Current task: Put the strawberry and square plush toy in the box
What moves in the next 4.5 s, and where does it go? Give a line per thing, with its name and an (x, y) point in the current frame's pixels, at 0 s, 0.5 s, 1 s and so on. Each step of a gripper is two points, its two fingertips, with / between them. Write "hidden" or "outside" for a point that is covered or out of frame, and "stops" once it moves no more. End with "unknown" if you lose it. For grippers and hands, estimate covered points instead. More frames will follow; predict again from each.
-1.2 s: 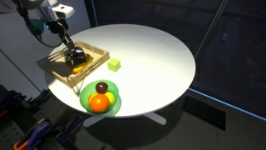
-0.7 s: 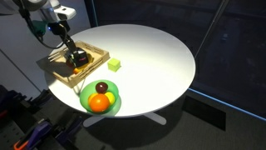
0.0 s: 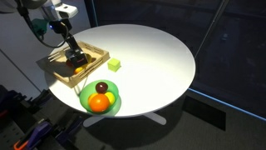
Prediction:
gripper: (79, 55)/(74, 49) (80, 51)/(74, 44) (78, 50)/(73, 43) (74, 50)/(70, 43) (68, 49)/(62, 43) (56, 46)/(49, 39) (46, 36)/(39, 30) (36, 28)/(28, 22) (25, 24)/(17, 18) unknown

